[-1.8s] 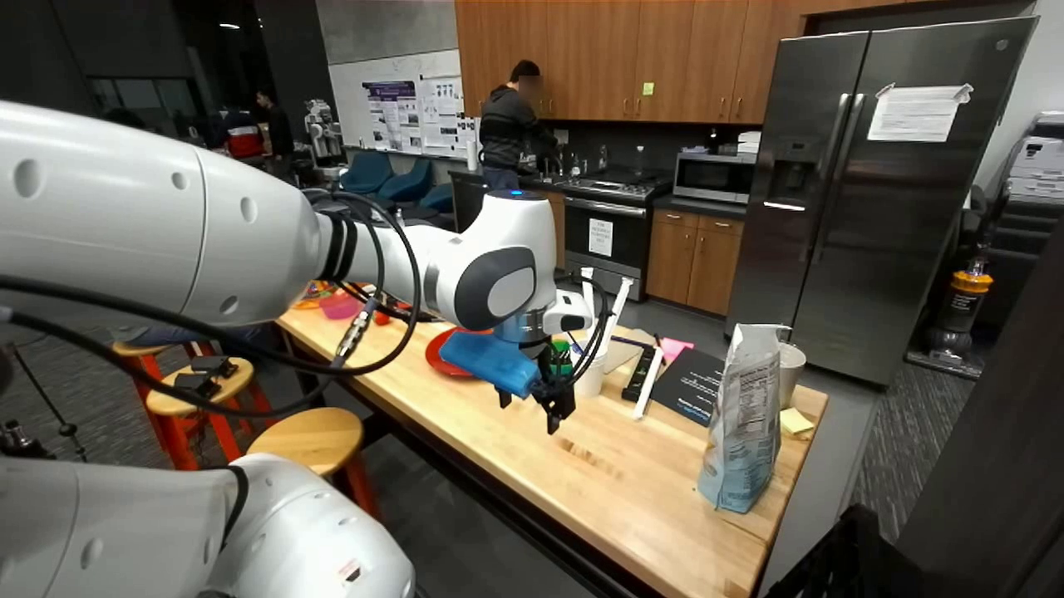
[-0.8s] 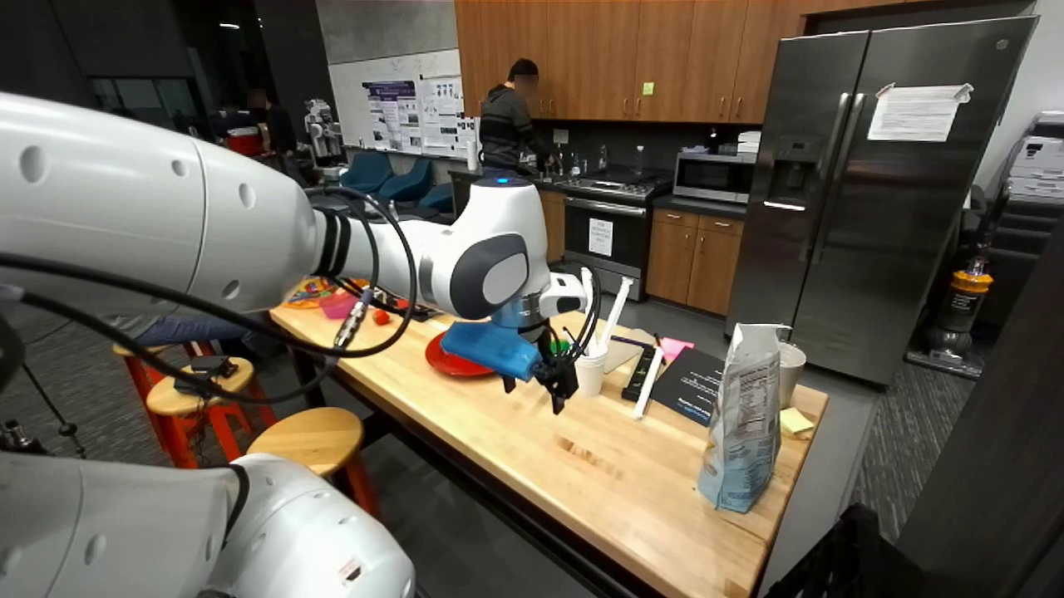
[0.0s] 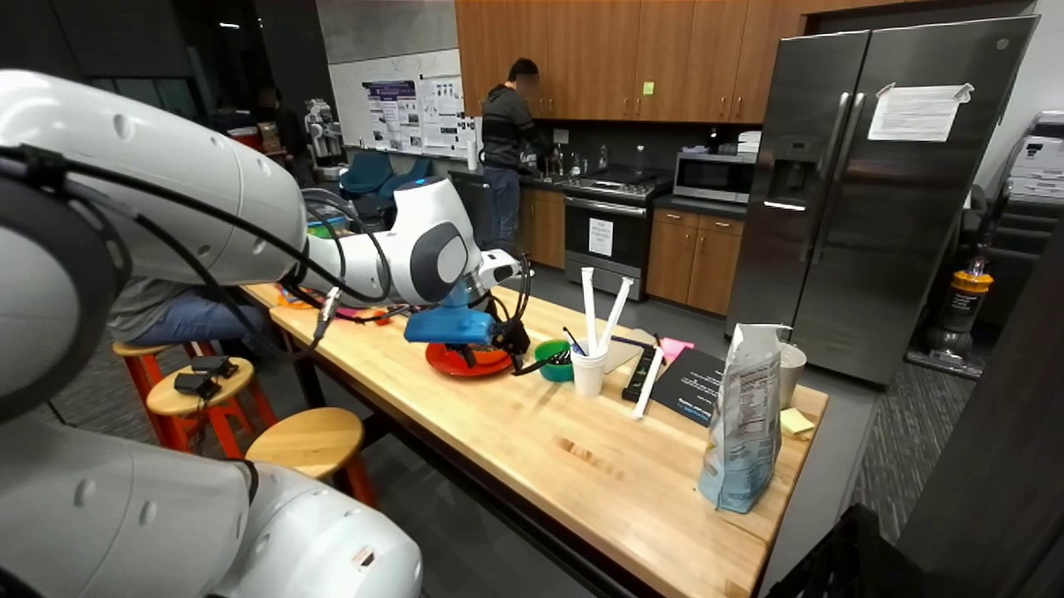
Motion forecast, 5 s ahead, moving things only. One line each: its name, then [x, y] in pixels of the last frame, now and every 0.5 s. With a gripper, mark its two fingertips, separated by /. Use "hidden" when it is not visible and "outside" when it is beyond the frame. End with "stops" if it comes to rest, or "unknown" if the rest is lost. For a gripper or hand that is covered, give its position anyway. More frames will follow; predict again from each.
gripper: [520, 368]/[477, 366] [524, 366]/[482, 366] [594, 325]/[548, 326] [578, 303]/[535, 301] [573, 299]/[531, 303] [584, 316]/[540, 321] [599, 333]/[556, 329] [608, 343]/[568, 333] [624, 342]/[589, 328] [639, 335]/[605, 321] [627, 347]/[595, 333]

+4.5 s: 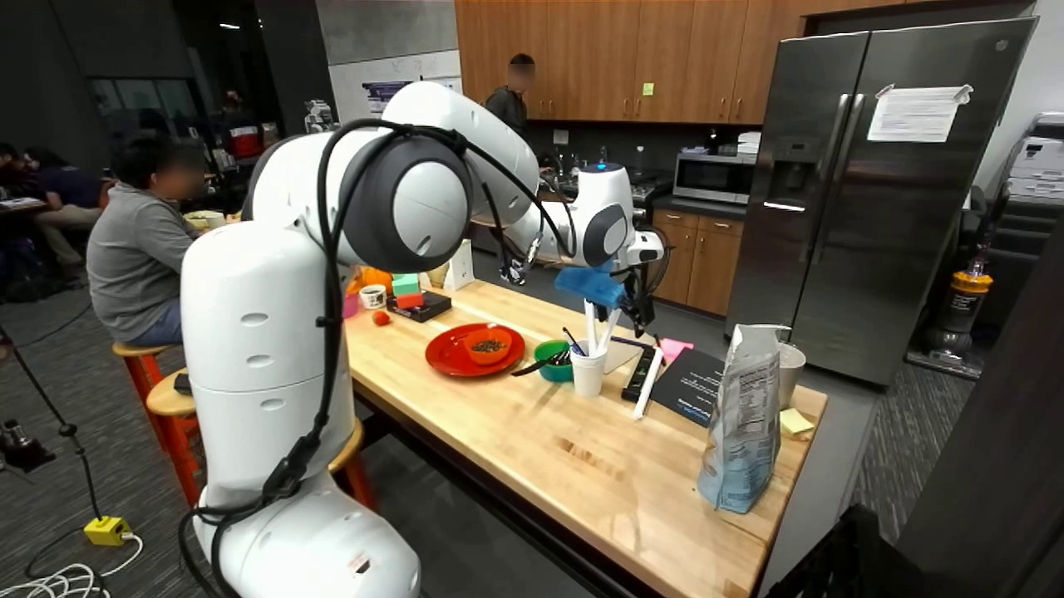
white cup with utensils: [588, 370] [588, 370] [587, 370] [587, 370] [593, 368] [599, 366] [604, 364] stops
gripper: [639, 335]/[605, 322] [626, 348]/[594, 334] [614, 357]/[582, 343] [606, 370]/[576, 356] [612, 369]/[583, 355] [625, 365]/[596, 351] [631, 364]/[603, 348] [641, 361]/[612, 347] [640, 343]/[611, 330] [637, 340]/[607, 329] [639, 350]/[609, 339]

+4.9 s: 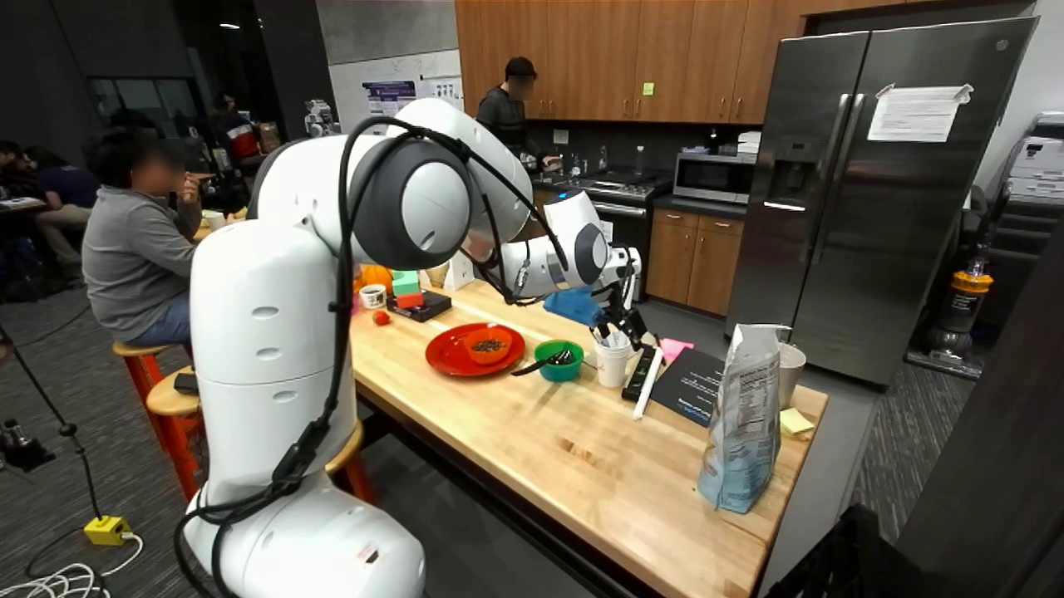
gripper: [638, 349]/[608, 337] [643, 348]/[612, 338] [638, 326]/[606, 319] [595, 297]/[562, 292] [567, 315]/[530, 312] [579, 342]/[540, 340] [576, 342]/[537, 339] [566, 328]/[527, 323] [560, 341]/[523, 333] [560, 350]/[523, 342] [558, 358]/[521, 349]

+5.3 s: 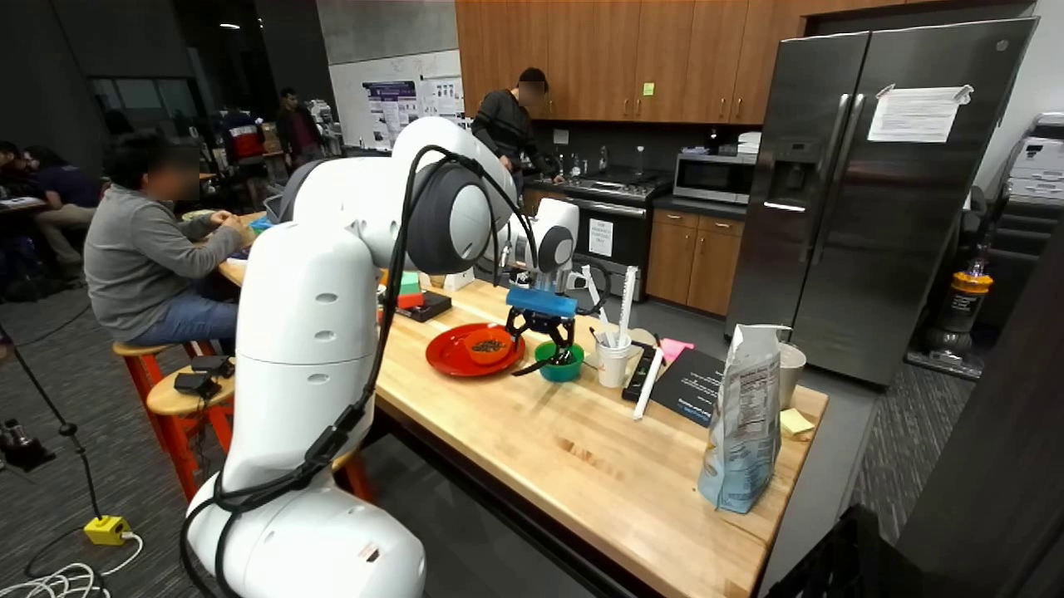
black plastic spoon: [545, 362] [545, 362] [545, 362] [547, 362] [548, 362] [552, 355] [557, 346] [560, 334] [558, 318] [551, 307] [539, 299]
gripper: [555, 362]/[518, 353] [550, 364]/[514, 353] [545, 372]/[510, 359] [548, 381]/[514, 369] [546, 374]/[530, 369] [544, 370]/[534, 367] [550, 365]/[540, 363] [557, 339]/[547, 339] [559, 324]/[548, 326] [559, 311]/[548, 314] [547, 303]/[536, 305]

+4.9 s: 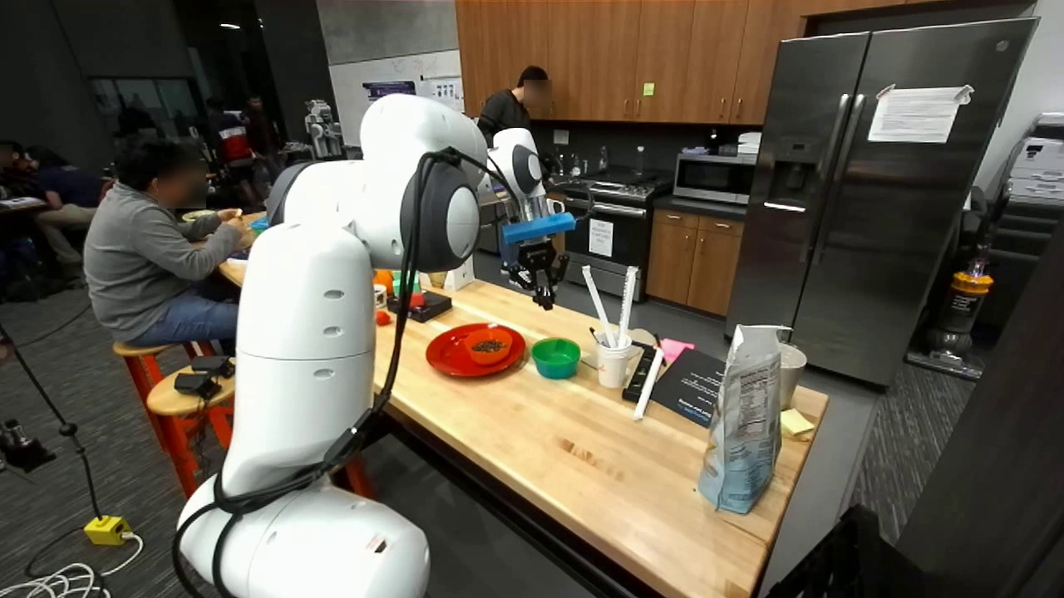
black plastic spoon: [544, 299] [528, 297] [524, 298] [525, 300] [530, 304] [524, 308] [503, 316] [496, 327] [500, 324] stops
gripper: [553, 304]/[542, 306] [535, 301]/[525, 302] [531, 302]/[522, 302] [532, 305]/[522, 306] [538, 308]/[528, 310] [536, 310]/[526, 312] [512, 321]/[502, 321] [507, 333]/[497, 333] [516, 327]/[507, 329] [524, 313]/[516, 318] [524, 314]/[516, 319]

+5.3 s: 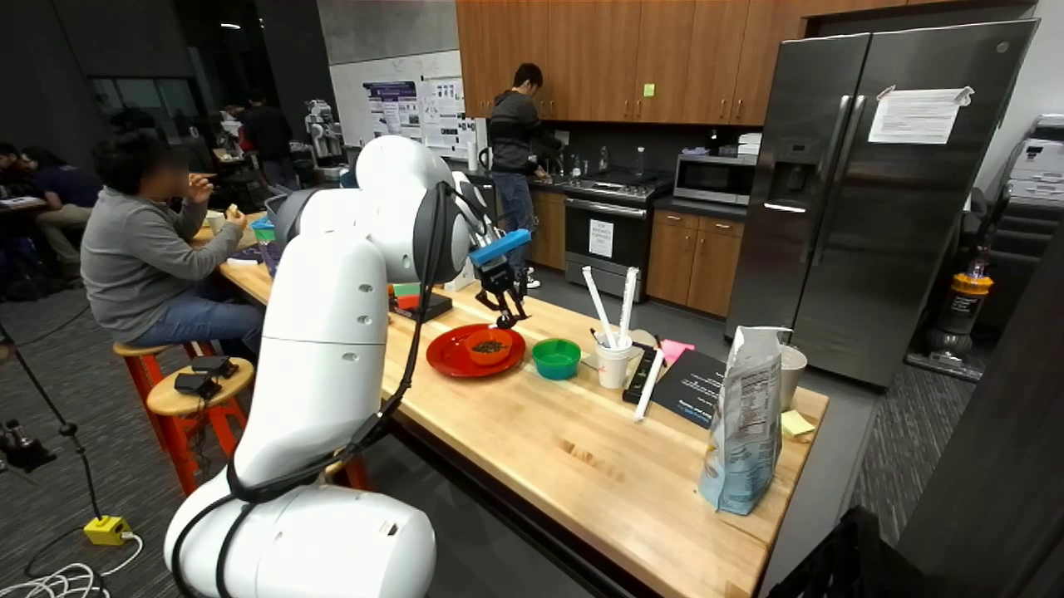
black plastic spoon: [505, 321] [509, 322] [527, 324] [537, 314] [526, 316] [516, 316] [512, 314] [512, 317] [510, 323] [503, 333] [497, 341]
gripper: [524, 317]/[516, 322] [523, 318]/[515, 323] [540, 314]/[531, 320] [538, 295]/[531, 303] [534, 300]/[527, 308] [525, 300]/[519, 307] [525, 299]/[518, 306] [524, 300]/[518, 307] [520, 309]/[514, 316] [516, 317]/[510, 324] [509, 324]/[503, 330]

